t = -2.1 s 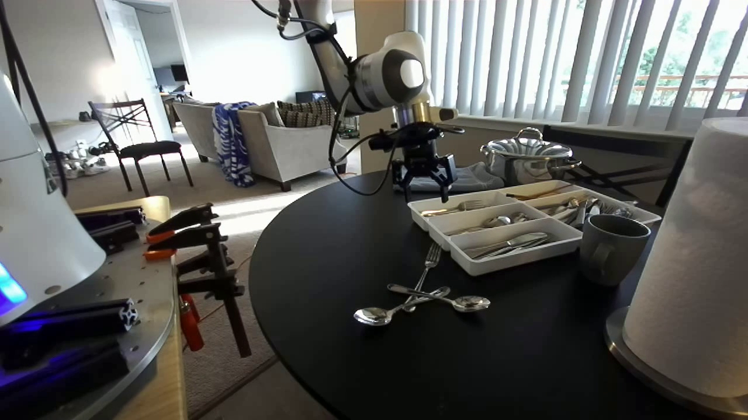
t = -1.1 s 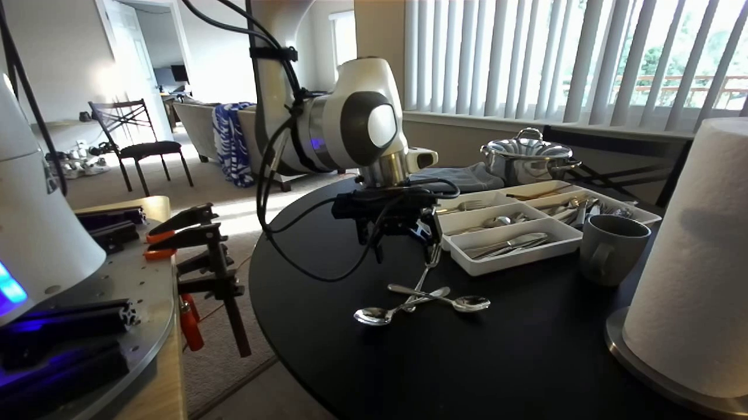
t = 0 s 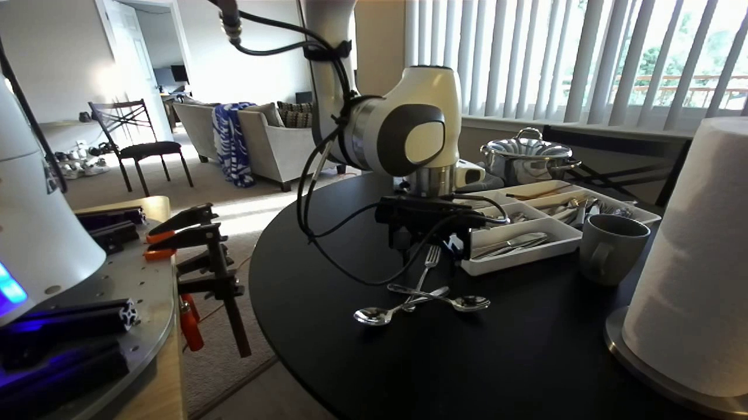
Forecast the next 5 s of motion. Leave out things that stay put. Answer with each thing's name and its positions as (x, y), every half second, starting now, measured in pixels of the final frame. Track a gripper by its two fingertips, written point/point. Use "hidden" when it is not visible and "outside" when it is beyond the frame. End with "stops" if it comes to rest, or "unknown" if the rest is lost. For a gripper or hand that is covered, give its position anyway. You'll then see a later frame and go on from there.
silver fork: (422, 276) (424, 276) (424, 284) (407, 277) (405, 237) (398, 215) (413, 192) (434, 180) (444, 184) (447, 187) (452, 196)
gripper: (451, 274)/(408, 266) (446, 275)/(425, 271) (431, 275)/(428, 274) (407, 264)/(404, 265) (405, 227)/(402, 227) (401, 205)/(399, 205) (422, 178)/(420, 177) (449, 167)/(447, 166) (458, 177)/(457, 175) (461, 179)/(459, 178) (463, 190)/(458, 188)

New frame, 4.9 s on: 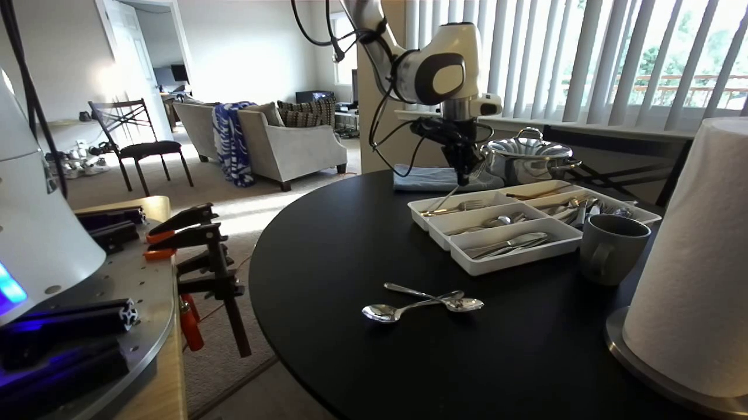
silver fork: (451, 192) (456, 207) stops
gripper: (464, 185)/(462, 184) (460, 192)/(447, 187) (447, 184)/(421, 175) (425, 213)/(408, 194) (419, 256)/(416, 227) (410, 283)/(417, 254) (405, 291)/(418, 264) (404, 296)/(418, 270) (409, 301)/(420, 278) (417, 296)/(421, 286) (418, 296)/(420, 293)

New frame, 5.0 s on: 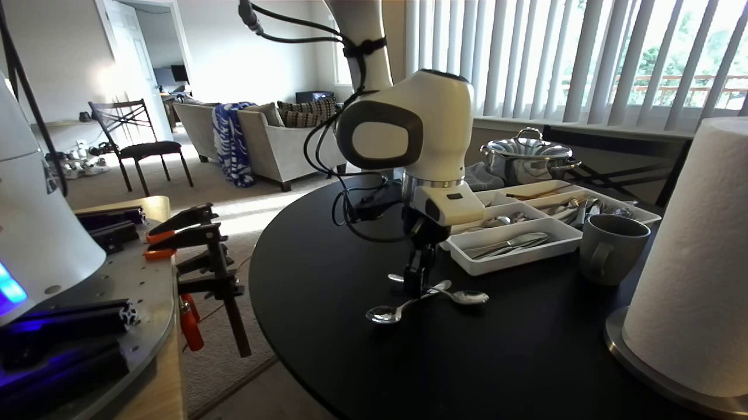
silver spoon: (441, 291) (439, 293) (437, 295) (436, 296) (436, 296) (436, 296) (436, 291) (439, 276) (446, 231) (454, 182) (467, 175)
gripper: (418, 296)/(420, 293) (413, 302)/(414, 299) (413, 293)/(418, 279) (404, 295)/(416, 267) (403, 302)/(415, 276) (409, 294)/(414, 283) (411, 288)/(412, 287) (410, 284)/(411, 284) (422, 242)/(422, 242) (442, 193)/(442, 193) (463, 188)/(462, 188)

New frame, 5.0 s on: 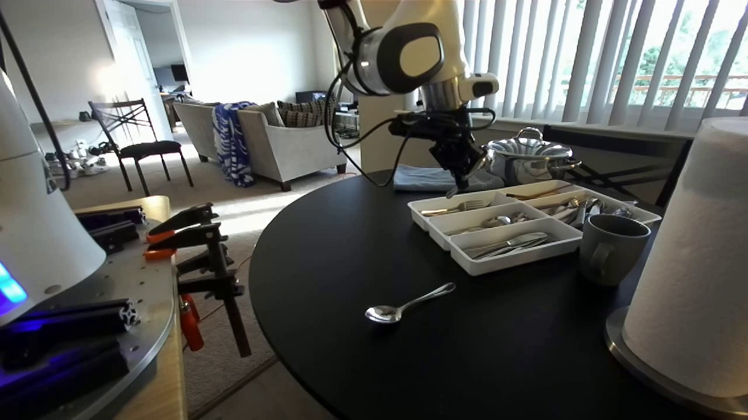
silver spoon: (467, 175) (476, 205) (482, 225) stops
silver spoon: (408, 304) (408, 304) (408, 304) (408, 304) (408, 304) (408, 304) (408, 304) (407, 304) (407, 303) (400, 288) (391, 271)
gripper: (463, 188)/(462, 188) (467, 217)/(467, 217) (475, 221)/(461, 217) (467, 216)/(436, 208) (430, 254)/(397, 238) (426, 288)/(394, 264) (430, 310)/(399, 282) (434, 307)/(402, 283) (425, 300)/(405, 286) (415, 294)/(412, 292) (408, 282)/(404, 280)

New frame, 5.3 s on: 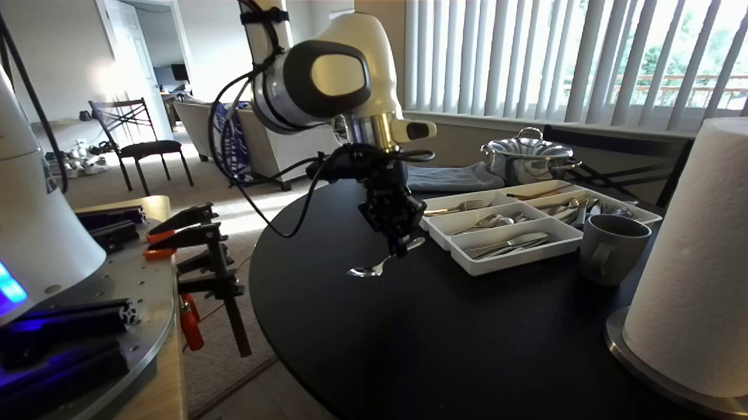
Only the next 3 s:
silver spoon: (386, 259) (397, 212) (436, 184) (464, 194) (475, 215) (475, 223) (475, 224)
gripper: (401, 256)/(397, 255) (410, 205)/(406, 204) (450, 176)/(446, 175) (477, 189)/(474, 188) (489, 199)/(483, 198) (499, 198)/(479, 193) (506, 189)/(475, 181)

